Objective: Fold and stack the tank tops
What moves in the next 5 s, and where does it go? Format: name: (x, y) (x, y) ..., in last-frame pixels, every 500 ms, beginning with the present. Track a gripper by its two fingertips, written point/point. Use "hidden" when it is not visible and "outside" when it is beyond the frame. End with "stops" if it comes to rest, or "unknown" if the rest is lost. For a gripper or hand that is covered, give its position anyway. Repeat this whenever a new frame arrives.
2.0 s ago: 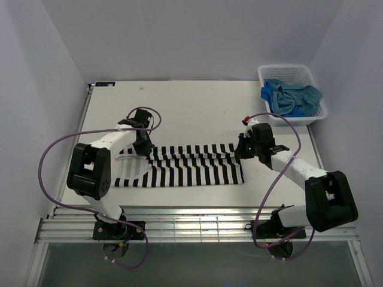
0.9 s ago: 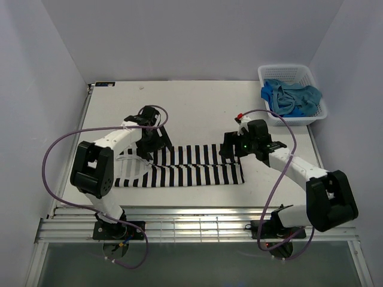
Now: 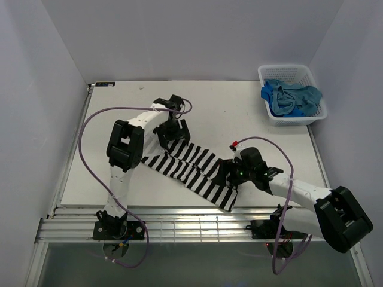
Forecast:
black and white striped tank top: (189, 170) (202, 148) (200, 143) stops
robot's left gripper: (170, 151)/(187, 146) (199, 121)/(213, 115) (202, 115)/(215, 107) (201, 99)/(217, 93) (167, 174)/(185, 167) (168, 190)/(185, 182) (178, 192)/(186, 188) (184, 191)/(184, 191) (184, 192)/(184, 192) (185, 192)/(185, 192) (185, 185)/(185, 185)
robot's right gripper: (213, 181)/(227, 179) (203, 184)/(216, 184) (197, 180)/(211, 180) (204, 165)/(218, 164) (216, 182)/(232, 182) (219, 185)/(234, 185) (221, 186)/(237, 187) (219, 185)/(235, 187) (220, 187)/(227, 188) (226, 188)/(226, 188) (224, 180)/(225, 180)

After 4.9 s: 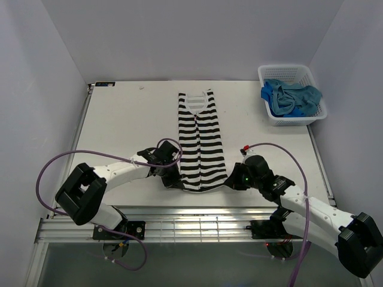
black and white striped tank top: (200, 142) (200, 134) (201, 128) (201, 124) (201, 123) (201, 122) (201, 122) (200, 124) (199, 126) (198, 130) (197, 137)
robot's left gripper: (184, 188)/(184, 188) (188, 164)/(188, 164) (186, 140)/(186, 140) (186, 126)/(186, 126) (185, 122)/(185, 122) (185, 124)/(185, 124) (179, 127)/(190, 121) (181, 131)/(195, 123) (187, 151)/(201, 143) (182, 161)/(197, 152) (173, 173)/(190, 165)
robot's right gripper: (225, 182)/(225, 182) (221, 160)/(221, 160) (222, 139)/(222, 139) (218, 124)/(219, 124) (217, 118)/(217, 118) (216, 120)/(216, 120) (210, 120)/(221, 122) (209, 129)/(221, 130) (208, 141)/(219, 143) (207, 158)/(218, 158) (211, 164)/(223, 164)

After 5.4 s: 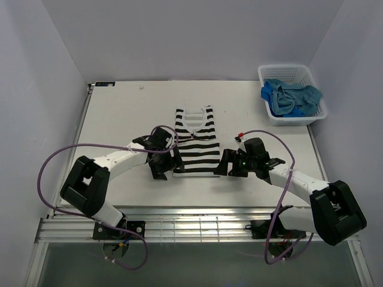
black and white striped tank top: (196, 143) (196, 145) (196, 146) (199, 153) (198, 161) (197, 161) (196, 160) (195, 158) (195, 154) stops
robot's left gripper: (167, 179)/(184, 171) (175, 177)/(177, 176) (177, 177)/(177, 177) (176, 182)/(176, 182) (176, 178)/(176, 178) (176, 163)/(176, 163) (171, 152)/(171, 152) (172, 142)/(172, 142) (174, 138)/(174, 138) (170, 140)/(175, 136) (169, 132)/(183, 122)
robot's right gripper: (214, 172)/(228, 174) (212, 172)/(222, 174) (217, 175)/(218, 175) (221, 180)/(221, 180) (225, 184)/(225, 184) (224, 169)/(224, 169) (219, 158)/(219, 158) (217, 146)/(218, 146) (216, 140)/(216, 140) (214, 134)/(218, 136) (206, 132)/(215, 136)

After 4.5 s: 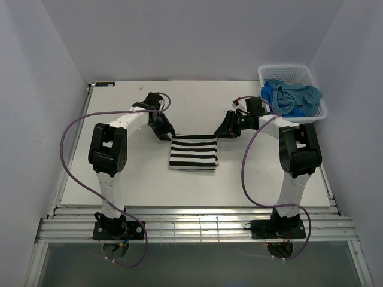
black and white striped tank top: (194, 152) (194, 152) (194, 150) (194, 148) (194, 145) (194, 145) (194, 147) (194, 147) (194, 147) (194, 147) (176, 138)
robot's left gripper: (170, 140)/(176, 136) (169, 132)/(183, 122) (176, 139)/(189, 128) (176, 134)/(190, 124) (174, 126)/(188, 117) (177, 152)/(192, 143) (175, 157)/(190, 149) (170, 147)/(186, 141) (166, 146)/(181, 142) (173, 149)/(177, 148) (165, 140)/(165, 140)
robot's right gripper: (214, 134)/(218, 136) (206, 132)/(215, 136) (197, 134)/(206, 139) (199, 128)/(208, 134) (204, 122)/(214, 125) (196, 153)/(205, 155) (199, 160)/(209, 163) (202, 150)/(211, 149) (208, 149)/(219, 147) (214, 147)/(225, 145) (222, 142)/(234, 141)

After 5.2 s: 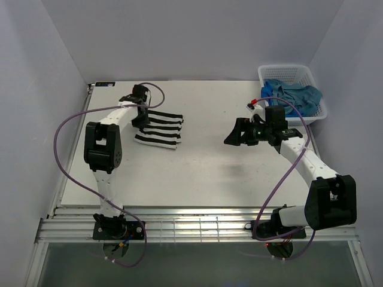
black and white striped tank top: (160, 129) (133, 115) (119, 104) stops
teal tank top: (293, 97) (293, 97) (293, 97) (293, 97) (293, 97) (293, 97) (293, 97) (293, 97) (281, 91) (232, 71) (196, 156)
robot's left gripper: (142, 128)/(142, 128) (115, 110)/(115, 110) (102, 105)/(102, 105) (88, 100)/(104, 101) (80, 58)/(102, 53) (114, 106)/(132, 98) (119, 108)/(136, 100) (122, 109)/(138, 102) (125, 109)/(140, 101) (128, 117)/(141, 105) (124, 141)/(138, 127)
robot's right gripper: (224, 141)/(236, 141) (228, 140)/(242, 139) (232, 132)/(246, 132) (232, 125)/(246, 126) (259, 98)/(277, 103) (282, 96)/(299, 103) (281, 101)/(297, 109) (286, 104)/(286, 104) (278, 78)/(279, 78) (243, 24)/(244, 23) (227, 102)/(228, 101)

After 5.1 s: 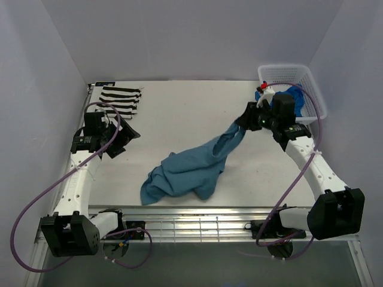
teal tank top: (191, 170) (196, 178) (195, 176) (198, 159) (201, 148) (202, 148) (202, 148) (200, 143) (196, 140) (193, 161) (191, 176)
robot's left gripper: (126, 148)/(139, 135) (145, 183)/(160, 172) (155, 195)/(172, 186) (163, 167)/(179, 159) (148, 175)/(166, 166) (149, 181)/(162, 174) (165, 171)/(165, 171) (151, 145)/(151, 145) (127, 105)/(127, 105) (117, 112)/(117, 112) (155, 146)/(155, 146)
robot's right gripper: (236, 121)/(242, 120) (231, 157)/(246, 156) (219, 168)/(234, 169) (218, 133)/(232, 134) (230, 149)/(245, 150) (225, 172)/(241, 173) (227, 168)/(231, 168) (235, 140)/(236, 140) (248, 119)/(248, 119) (252, 146)/(252, 146) (221, 137)/(231, 137)

